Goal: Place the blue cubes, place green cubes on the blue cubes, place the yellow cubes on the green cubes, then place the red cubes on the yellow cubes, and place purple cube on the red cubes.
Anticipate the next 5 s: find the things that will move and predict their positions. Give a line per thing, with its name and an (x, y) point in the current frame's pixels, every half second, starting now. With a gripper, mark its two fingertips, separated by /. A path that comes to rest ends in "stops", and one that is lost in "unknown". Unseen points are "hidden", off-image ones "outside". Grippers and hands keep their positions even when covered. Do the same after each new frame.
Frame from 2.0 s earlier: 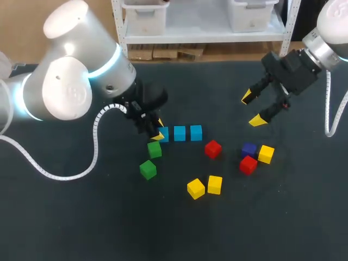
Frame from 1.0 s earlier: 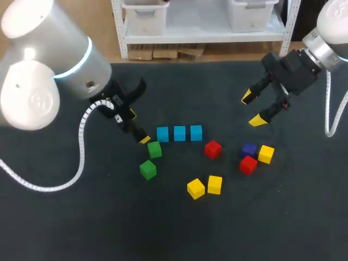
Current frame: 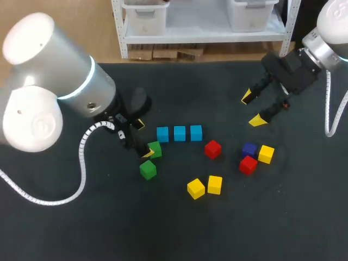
green cube: (154, 150) (154, 150) (155, 147) (155, 144) (156, 141) (164, 123) (183, 122) (186, 123) stops
robot's left gripper: (141, 128)/(149, 153) (146, 135)/(151, 152) (149, 141)/(151, 153) (153, 147)/(155, 155) (152, 136)/(154, 145) (161, 118)/(163, 128) (181, 117)/(181, 126) (185, 117)/(185, 126) stops

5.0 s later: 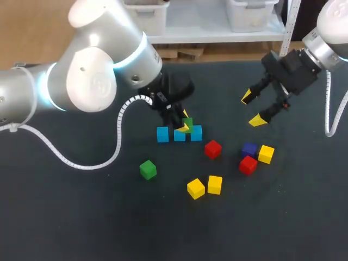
robot's left gripper: (185, 120)/(185, 128) (185, 120)/(185, 128) (185, 120)/(185, 128) (185, 120)/(185, 129) (185, 117)/(185, 130) (185, 120)/(185, 128) (186, 119)/(186, 127) (186, 119)/(186, 127) (186, 120)/(186, 128) (186, 118)/(186, 130) (184, 107)/(186, 131)

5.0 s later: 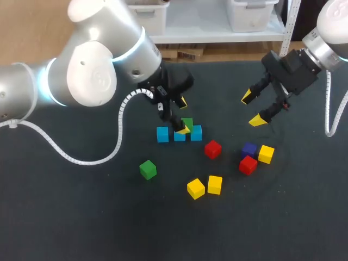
green cube: (148, 170) (148, 170) (148, 170) (148, 170) (148, 170) (148, 168) (149, 155) (155, 134) (168, 127) stops
robot's left gripper: (184, 107)/(186, 131) (162, 104)/(169, 128) (143, 124)/(156, 147) (142, 141)/(157, 164) (138, 153)/(154, 176) (140, 163)/(149, 175) (143, 150)/(147, 158) (149, 125)/(150, 135) (167, 119)/(167, 128) (170, 117)/(169, 126) (168, 120)/(168, 129)

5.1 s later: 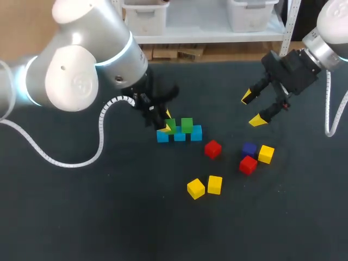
robot's left gripper: (168, 120)/(167, 129) (167, 120)/(167, 129) (166, 120)/(166, 129) (167, 120)/(167, 129) (167, 120)/(167, 129) (167, 118)/(167, 131) (167, 119)/(167, 130) (168, 118)/(167, 128) (167, 118)/(166, 129) (158, 103)/(160, 128) (145, 106)/(151, 133)

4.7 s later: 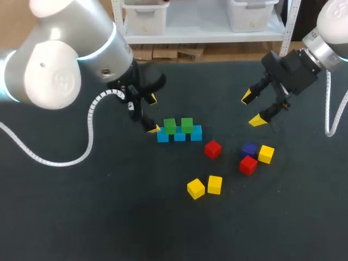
robot's left gripper: (153, 103)/(156, 129) (138, 110)/(146, 135) (115, 113)/(121, 140) (112, 113)/(118, 141) stops
robot's right gripper: (252, 123)/(245, 103) (252, 123)/(245, 103) (252, 123)/(245, 103) (231, 121)/(226, 98) (209, 133)/(204, 110) (195, 136)/(192, 114) (194, 132)/(192, 116) (191, 130)/(190, 120) (192, 126)/(192, 119) stops

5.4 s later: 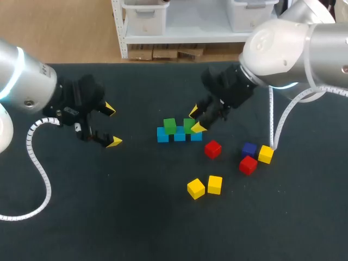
yellow cube: (215, 185) (215, 185) (215, 185) (215, 185) (215, 185) (215, 185) (215, 185) (217, 178) (213, 152) (201, 124) (185, 117)
robot's right gripper: (194, 129)/(192, 119) (199, 128)/(197, 107) (232, 123)/(227, 102) (241, 157)/(237, 132) (235, 196)/(234, 166) (223, 202)/(223, 172) (217, 196)/(218, 173) (216, 187)/(216, 177) (221, 158)/(220, 149) (200, 127)/(199, 118) (184, 122)/(183, 113)

